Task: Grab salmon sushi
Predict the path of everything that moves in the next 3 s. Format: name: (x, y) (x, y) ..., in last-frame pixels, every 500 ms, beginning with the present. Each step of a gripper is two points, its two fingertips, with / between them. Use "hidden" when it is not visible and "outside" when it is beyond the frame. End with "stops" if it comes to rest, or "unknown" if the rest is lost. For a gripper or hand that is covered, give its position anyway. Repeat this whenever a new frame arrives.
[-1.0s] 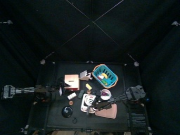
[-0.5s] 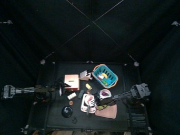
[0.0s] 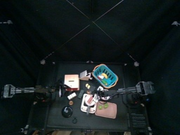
white slotted spatula: (97, 96) (95, 98) (95, 99) (94, 100) (93, 101) stops
robot's right gripper: (92, 97)/(94, 92) (89, 101)/(89, 95) (90, 103)/(90, 96) stops

